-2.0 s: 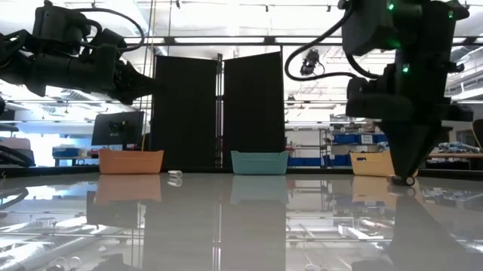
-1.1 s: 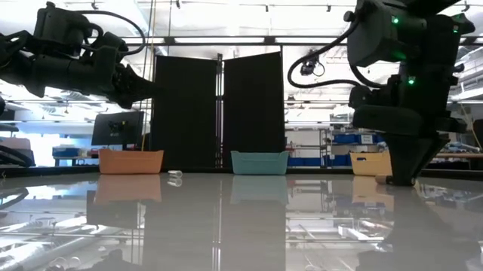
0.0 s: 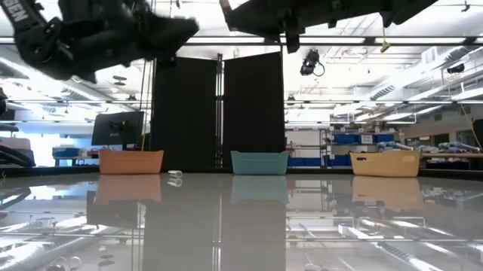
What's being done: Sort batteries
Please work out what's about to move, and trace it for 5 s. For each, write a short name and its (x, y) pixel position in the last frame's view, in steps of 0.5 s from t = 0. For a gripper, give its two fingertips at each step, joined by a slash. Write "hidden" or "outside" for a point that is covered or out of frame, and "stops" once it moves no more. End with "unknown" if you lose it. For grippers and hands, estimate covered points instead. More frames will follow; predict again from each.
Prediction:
black and copper battery: (227, 13) (229, 9) (229, 9) (229, 8) (229, 6) (224, 1) (206, 3) (152, 81) (139, 119) hidden hidden
robot's left gripper: (198, 29)/(195, 25) (224, 12)/outside outside outside outside outside outside (170, 79)/(170, 79) (142, 122)/(143, 123) (141, 157)/(143, 157) (137, 170)/(138, 171)
robot's right gripper: (228, 22)/(230, 26) (227, 14)/(229, 18) (227, 12)/(229, 16) (227, 13)/(229, 17) (226, 13)/(230, 19) (231, 19)/(241, 30) (253, 56)/(263, 59) (267, 83)/(276, 84) (277, 101)/(285, 102) (287, 116)/(294, 116) (287, 116)/(294, 116)

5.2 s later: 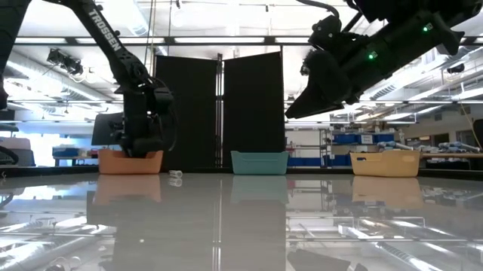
silver battery: (175, 174) (175, 174) (175, 174) (175, 174) (175, 174) (176, 174) (177, 174) (178, 174) (179, 174) (180, 174) (201, 167)
robot's left gripper: (135, 170)/(138, 172) (137, 156)/(140, 158) (173, 124)/(173, 124) (178, 137)/(176, 137) (175, 155)/(168, 157) (172, 171)/(164, 174) (164, 175)/(157, 176) (164, 176)/(161, 176) (170, 175)/(169, 175) (169, 175)/(169, 175) (182, 171)/(182, 171)
robot's right gripper: (287, 116)/(294, 116) (287, 117)/(294, 117) (285, 117)/(292, 118) (277, 109)/(284, 112) stops

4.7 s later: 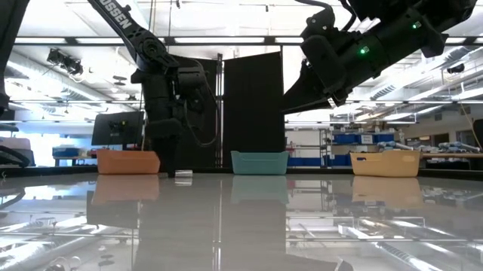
silver battery: (180, 174) (217, 148) (257, 73) (258, 41) (266, 38) (266, 38) (266, 38) (266, 38) (271, 37) (301, 77) (355, 115)
robot's left gripper: (171, 174)/(171, 174) (208, 164)/(208, 164) (255, 70)/(254, 67) (259, 49)/(257, 46) (269, 43)/(267, 40) (269, 44)/(267, 40) (269, 45)/(267, 40) (270, 54)/(266, 46) (264, 50)/(260, 41) (227, 49)/(223, 41) (217, 49)/(213, 41)
robot's right gripper: (276, 110)/(281, 112) (276, 110)/(281, 112) (269, 64)/(274, 74) (259, 25)/(263, 37) (259, 25)/(262, 35) (260, 28)/(261, 33) (259, 30)/(261, 34) (259, 29)/(261, 33) (262, 28)/(264, 32) (287, 69)/(289, 71) (353, 120)/(356, 120)

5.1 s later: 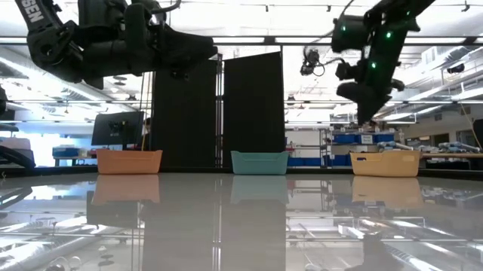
silver battery: (367, 123) (383, 148) hidden hidden hidden hidden hidden hidden hidden hidden hidden
robot's left gripper: (217, 49)/(213, 41) (217, 49)/(213, 41) (217, 46)/(213, 38) (217, 46)/(213, 38) (217, 46)/(213, 38) (217, 47)/(213, 38) (217, 46)/(214, 40) (215, 43)/(215, 43) (208, 44)/(208, 44) (207, 47)/(207, 47) (165, 55)/(165, 55)
robot's right gripper: (360, 124)/(363, 123) (380, 149)/(383, 148) (380, 154)/(384, 153) (374, 169)/(378, 168) (371, 170)/(376, 168) (365, 161)/(371, 159) (329, 128)/(329, 128) (311, 110)/(311, 110) (329, 99)/(328, 99) (358, 89)/(358, 89) (370, 85)/(370, 86)

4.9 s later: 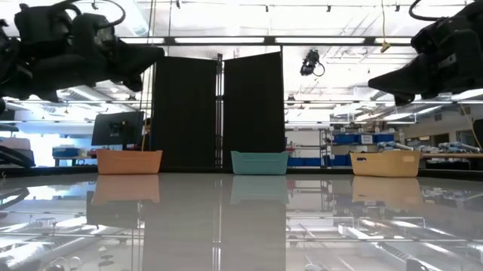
robot's left gripper: (166, 51)/(166, 51) (158, 59)/(158, 59) (131, 55)/(131, 55) (131, 64)/(131, 63) (131, 71)/(131, 71) (131, 71)/(131, 71) (133, 68)/(133, 68) (134, 84)/(134, 84) stops
robot's right gripper: (368, 86)/(368, 86) (374, 83)/(374, 83) (374, 83)/(374, 83) (371, 85)/(371, 85) (368, 88)/(368, 89) (366, 98)/(366, 99) (368, 93)/(368, 93) stops

